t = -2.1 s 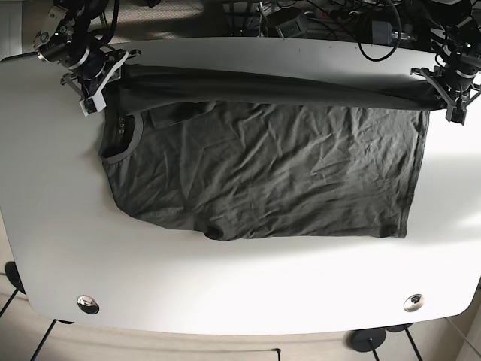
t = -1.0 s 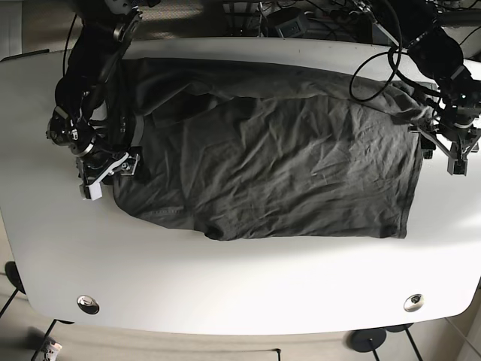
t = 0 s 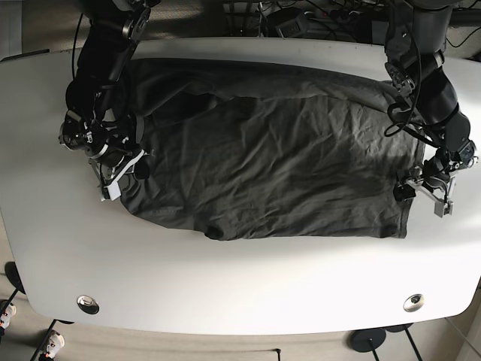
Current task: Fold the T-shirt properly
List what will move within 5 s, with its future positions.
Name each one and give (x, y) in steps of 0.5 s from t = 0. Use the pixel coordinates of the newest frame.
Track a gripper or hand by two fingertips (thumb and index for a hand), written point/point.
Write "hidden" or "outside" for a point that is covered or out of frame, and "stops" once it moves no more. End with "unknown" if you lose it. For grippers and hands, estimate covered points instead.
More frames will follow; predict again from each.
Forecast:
dark grey T-shirt: (262, 149) (258, 177) (254, 205) (253, 214) (255, 193) (258, 172) (259, 147) (261, 132) (261, 132) (263, 139) (260, 152)
robot's left gripper: (424, 193)/(399, 198) (386, 203)/(385, 203) (404, 209)/(403, 209) (411, 359)/(409, 359) (434, 331)/(433, 330) (430, 182)/(429, 182) (432, 128)/(431, 127) (457, 128)/(433, 123) (441, 137)/(417, 131) (442, 117)/(419, 112) (443, 111)/(420, 107)
robot's right gripper: (144, 177)/(143, 177) (145, 177)/(144, 177) (126, 188)/(125, 189) (82, 334)/(80, 334) (80, 326)/(78, 326) (110, 156)/(108, 157) (117, 84)/(115, 84) (141, 59)/(109, 69) (140, 114)/(121, 121) (120, 130)/(114, 131) (118, 186)/(113, 187)

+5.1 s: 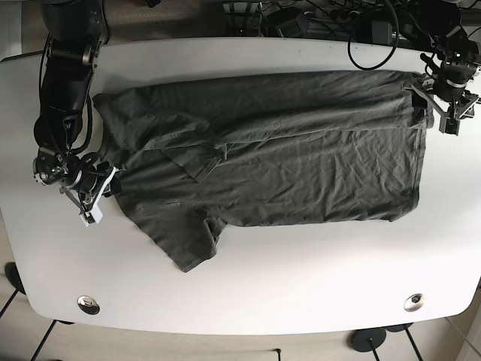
dark grey T-shirt: (259, 155) (259, 155) (259, 155) (259, 155) (259, 155) (263, 151) (267, 146) (270, 143) (269, 141) (267, 140) (265, 139)
robot's left gripper: (447, 126)/(422, 122) (434, 174)/(409, 170) (434, 189)/(408, 185) (443, 215)/(415, 224) (411, 214)/(384, 221) (414, 233)/(413, 233) (427, 206)/(426, 206) (430, 152)/(422, 151) (426, 162)/(402, 157) (423, 152)/(400, 148) (419, 145)/(397, 142)
robot's right gripper: (118, 192)/(113, 193) (145, 225)/(120, 227) (151, 219)/(126, 219) (148, 216)/(145, 216) (149, 217)/(146, 217) (142, 228)/(140, 229) (123, 208)/(120, 208) (131, 150)/(124, 151) (149, 194)/(120, 194) (168, 187)/(160, 188) (139, 176)/(138, 176)

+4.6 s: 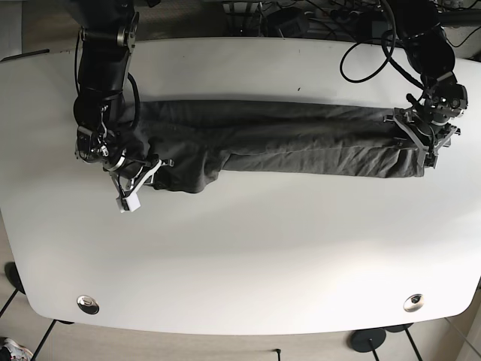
dark grey T-shirt: (267, 140) (264, 139) (262, 142) (260, 148) (258, 154) (258, 155) (258, 155) (258, 153) (238, 154) (222, 157) (222, 158)
robot's left gripper: (422, 150)/(399, 146) (420, 145)/(397, 142) (430, 160)/(407, 156) (411, 146)/(393, 144) (445, 156)/(416, 162) (422, 143)/(401, 153) (425, 142)/(401, 150) (400, 146)/(398, 146) (340, 163)/(338, 162) (280, 173)/(278, 173) (246, 184)/(225, 177)
robot's right gripper: (165, 187)/(164, 187) (131, 168)/(130, 168) (150, 156)/(118, 165) (148, 157)/(143, 158) (141, 163)/(136, 163) (143, 163)/(138, 163) (144, 163)/(139, 164) (144, 163)/(139, 164) (145, 163)/(140, 164) (150, 164)/(145, 164) (150, 164)/(145, 164)

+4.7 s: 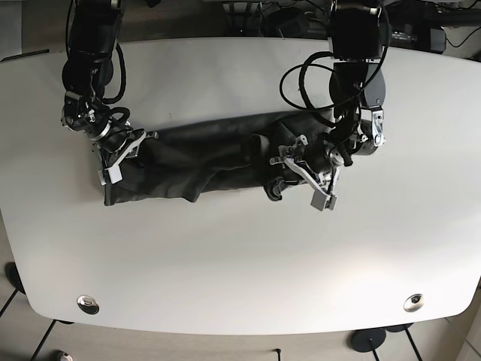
dark grey T-shirt: (222, 158) (222, 158) (222, 158) (225, 158) (226, 155) (224, 158) (253, 165) (265, 165) (266, 164) stops
robot's left gripper: (288, 187)/(273, 186) (251, 198)/(230, 191) (323, 167)/(318, 166) (337, 150)/(333, 149) (343, 152)/(339, 150) (329, 159)/(325, 157) (320, 158)/(316, 156) (320, 158)/(316, 157) (362, 182)/(358, 181) (462, 143)/(458, 144) (443, 126)/(439, 127)
robot's right gripper: (149, 164)/(145, 164) (149, 163)/(144, 164) (133, 187)/(109, 186) (104, 176)/(87, 163) (139, 167)/(137, 166) (147, 183)/(145, 183) (252, 191)/(249, 193) (284, 184)/(280, 186) (307, 174)/(268, 200) (319, 127)/(299, 147) (299, 149)/(283, 163)

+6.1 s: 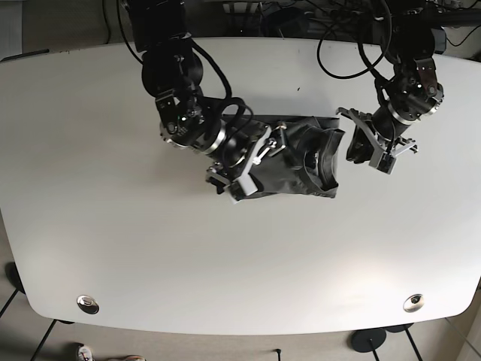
dark grey T-shirt: (280, 156) (281, 156) (276, 158) (274, 159) (286, 170) (287, 170) (288, 173) (284, 180) (286, 184) (349, 168) (454, 140)
robot's left gripper: (360, 163)/(355, 161) (339, 148)/(335, 147) (343, 135)/(339, 132) (336, 162)/(332, 161) (338, 207)/(334, 206) (353, 186)/(349, 184) (337, 194)/(333, 193) (338, 229)/(333, 227) (305, 209)/(275, 204) (407, 166)/(382, 160) outside/(467, 138)
robot's right gripper: (297, 169)/(262, 189) (229, 186)/(223, 188) (220, 205)/(214, 208) (211, 184)/(205, 186) (223, 140)/(217, 144) (224, 184)/(218, 188) (234, 169)/(229, 172) (242, 144)/(237, 148) (199, 161)/(193, 164) (182, 173)/(175, 175) (184, 166)/(177, 168)

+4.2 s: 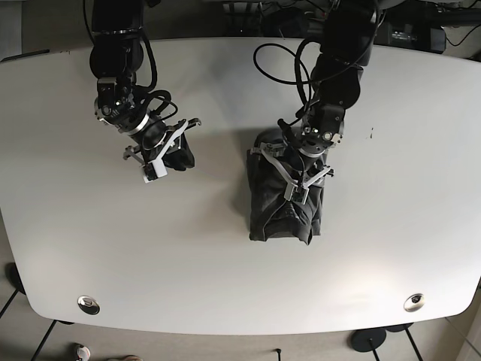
dark grey T-shirt: (286, 185) (391, 157) (475, 134) (475, 134) (475, 134) (475, 134) (475, 134) (474, 151) (442, 247) (397, 353) hidden
olive green T-shirt: hidden hidden hidden hidden hidden (274, 305) (243, 235) (212, 166) stops
human hand: outside outside outside outside outside outside outside (467, 211)/(464, 184) (479, 205)/(475, 179) outside outside
robot's left gripper: (297, 189)/(270, 183) (469, 140)/(447, 133) (462, 164)/(440, 154) (372, 150)/(345, 144) (357, 58)/(327, 56) outside outside (347, 11)/(317, 8) (348, 56)/(318, 53) (345, 72)/(316, 70) (345, 76)/(316, 74)
robot's right gripper: (190, 166)/(184, 168) (182, 170)/(176, 173) (184, 156)/(177, 158) (180, 130)/(173, 133) (137, 73)/(131, 75) outside outside (122, 37)/(116, 38) (131, 110)/(116, 113) (139, 162)/(120, 166) (171, 171)/(153, 175)

